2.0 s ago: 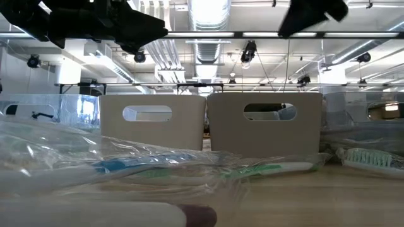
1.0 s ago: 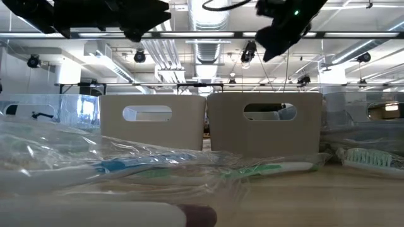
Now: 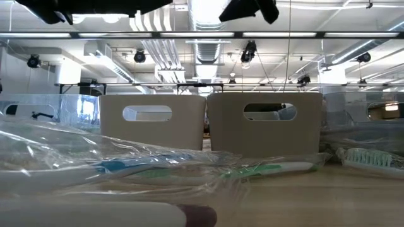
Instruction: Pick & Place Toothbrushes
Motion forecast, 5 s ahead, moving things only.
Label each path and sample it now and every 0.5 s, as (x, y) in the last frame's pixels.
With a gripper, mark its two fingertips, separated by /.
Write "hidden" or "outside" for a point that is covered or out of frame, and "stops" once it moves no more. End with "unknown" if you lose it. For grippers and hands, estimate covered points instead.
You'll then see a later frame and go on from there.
blue and white wrapped toothbrush: (95, 170) (95, 170) (95, 170) (95, 170) (95, 170) (95, 170) (95, 170) (95, 170) (97, 172) (106, 166) (117, 143)
green and white wrapped toothbrush: (227, 172) (227, 172) (227, 172) (227, 172) (227, 172) (227, 172) (227, 172) (227, 172) (228, 172) (231, 172) (235, 173)
robot's left gripper: outside (168, 2)/(171, 1) (169, 19)/(171, 15) (167, 37)/(169, 31) (166, 39)/(167, 31) (164, 44)/(165, 36) stops
robot's right gripper: (221, 21)/(221, 21) outside outside (210, 14)/(209, 14) (193, 25)/(185, 28) (203, 81)/(179, 81) (202, 100)/(178, 99) (211, 147)/(183, 137) (209, 154)/(192, 147) (207, 164)/(202, 161) (203, 153)/(202, 152)

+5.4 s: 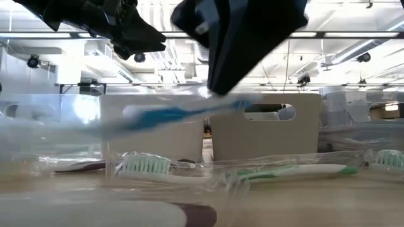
blue and white wrapped toothbrush: (126, 125) (134, 138) (142, 152) (148, 161) (148, 161) (144, 163) (137, 165) (121, 144) (134, 49) (215, 2) (215, 13)
robot's right gripper: (216, 87)/(215, 87) outside (224, 36)/(224, 37) (226, 95)/(209, 92) (227, 139)/(198, 125) (227, 157)/(207, 145) (223, 163)/(215, 158) (220, 156)/(217, 154) (207, 69)/(205, 69) outside (236, 6)/(237, 7)

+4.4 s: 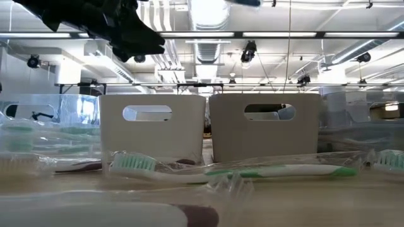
blue and white wrapped toothbrush: (215, 0) (215, 11) (217, 17) (234, 10) (275, 11) (278, 37) (270, 64) (258, 78) (256, 90) (257, 101) (258, 107)
robot's right gripper: outside (239, 2)/(240, 3) (228, 22)/(229, 23) outside/(254, 1) (295, 3)/(296, 4) (287, 37)/(288, 37) (281, 63)/(282, 63) (271, 78)/(272, 78) (267, 91)/(268, 91) (271, 97)/(272, 98) (268, 111)/(269, 112)

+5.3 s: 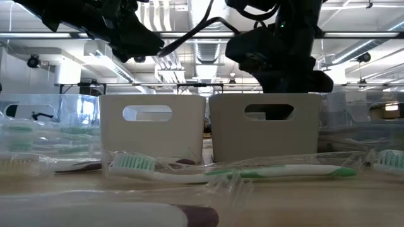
robot's right gripper: (271, 126)/(272, 126) (267, 128)/(270, 129) (260, 114)/(271, 119) (265, 97)/(279, 103) (254, 56)/(262, 63) (239, 25)/(240, 26) outside outside outside (311, 51)/(311, 51) (312, 73)/(312, 73)

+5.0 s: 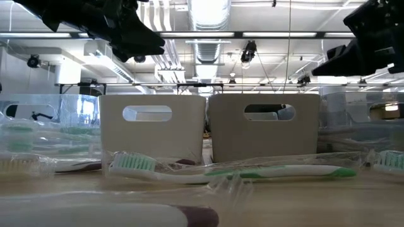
robot's left gripper: (162, 50)/(163, 42) (160, 54)/(163, 49) (156, 59)/(161, 56) (156, 59)/(161, 55) (160, 55)/(166, 52) (170, 72)/(174, 74) (184, 99)/(185, 101) (186, 108)/(187, 108) (189, 123)/(190, 122) (191, 133)/(192, 133) (193, 133)/(194, 134)
robot's right gripper: (312, 73)/(312, 73) (324, 43)/(324, 43) (326, 43)/(326, 43) (326, 46)/(326, 46) (326, 46)/(326, 46) (326, 46)/(326, 46) (322, 50)/(322, 50) stops

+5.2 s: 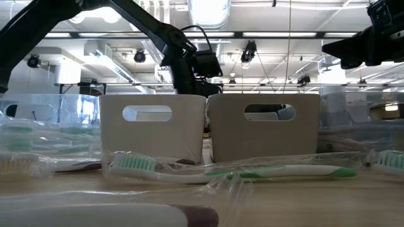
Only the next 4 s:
robot's left gripper: (194, 133)/(196, 134) (194, 141)/(195, 142) (197, 140)/(198, 140) (197, 140)/(198, 140) (198, 139)/(198, 140) (202, 125)/(203, 125) (213, 104)/(213, 103) (217, 72)/(217, 71) (207, 35)/(204, 36)

